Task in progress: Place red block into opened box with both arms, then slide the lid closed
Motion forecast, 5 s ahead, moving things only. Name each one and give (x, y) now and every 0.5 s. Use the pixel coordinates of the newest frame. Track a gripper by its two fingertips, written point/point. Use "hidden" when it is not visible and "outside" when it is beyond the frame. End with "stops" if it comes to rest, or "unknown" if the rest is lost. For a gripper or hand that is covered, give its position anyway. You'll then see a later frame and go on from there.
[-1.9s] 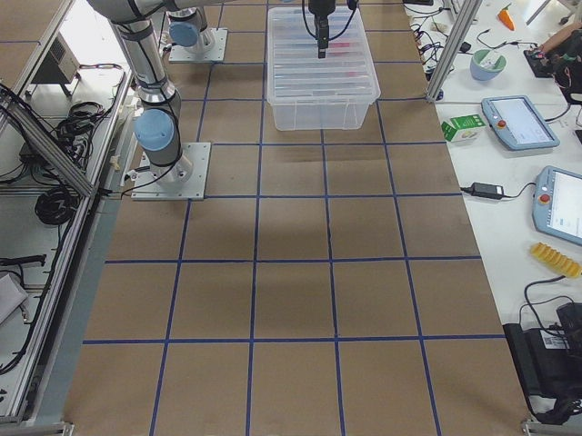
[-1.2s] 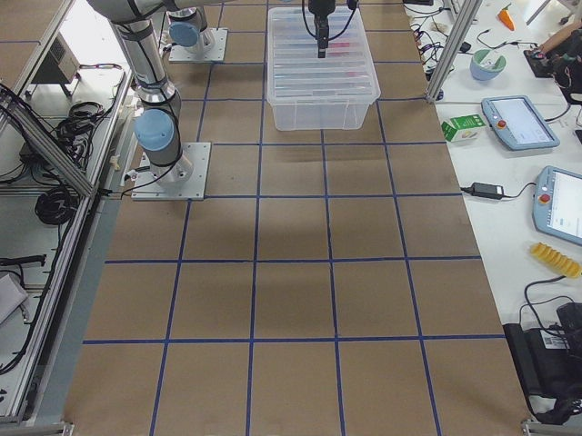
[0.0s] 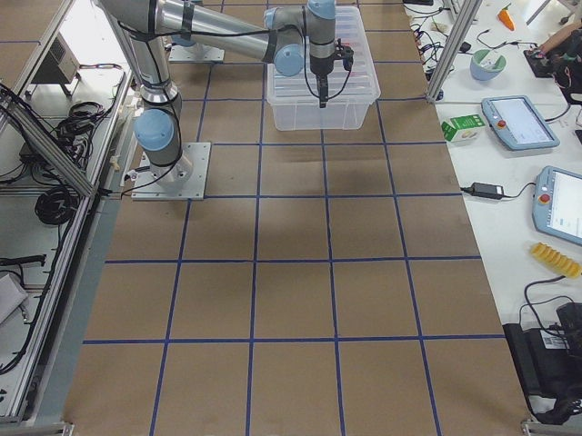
clear plastic box lid: (321, 54) (323, 60) (325, 67) (325, 76) (324, 83) (324, 88) stops
robot's left gripper: outside outside outside outside outside outside/(318, 7) (316, 12)/(316, 21) (315, 18)/(315, 25) (315, 21)/(315, 25) outside/(327, 2) outside
robot's right gripper: (321, 90)/(323, 107) (327, 101)/(330, 117) (331, 116)/(334, 132) (333, 130)/(336, 147) (333, 139)/(337, 157) (332, 138)/(335, 156) (334, 88)/(335, 108) (318, 45)/(320, 64) stops

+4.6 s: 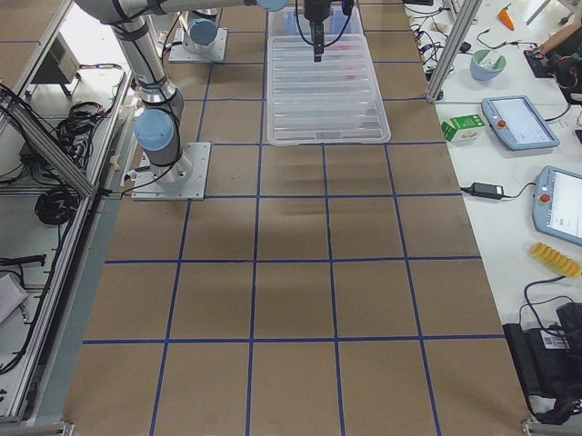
clear plastic box lid: (324, 88) (324, 88) (324, 88) (324, 88) (324, 88) (324, 88) (324, 88) (324, 88) (324, 88) (323, 79) (322, 64)
robot's left gripper: outside outside (318, 10)/(318, 14) (309, 29)/(309, 33) (302, 39)/(303, 44) (299, 43)/(300, 49) (307, 24)/(309, 36) outside/(315, 5) outside stops
robot's right gripper: (316, 42)/(318, 61) (316, 42)/(318, 61) (316, 42)/(318, 61) (317, 46)/(320, 65) (325, 76)/(326, 97) (319, 99)/(325, 121) (314, 110)/(320, 133) (321, 144)/(325, 167) (320, 150)/(324, 173) (321, 139)/(326, 161) (322, 118)/(326, 137)

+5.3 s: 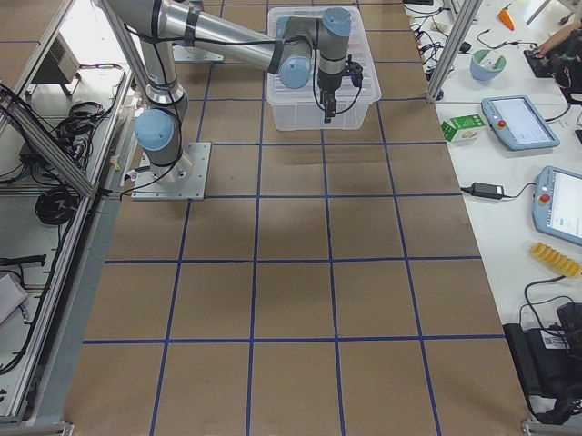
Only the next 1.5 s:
robot's right gripper: (323, 104)/(327, 122) (330, 96)/(334, 113) (328, 53)/(333, 70) (325, 40)/(330, 56)

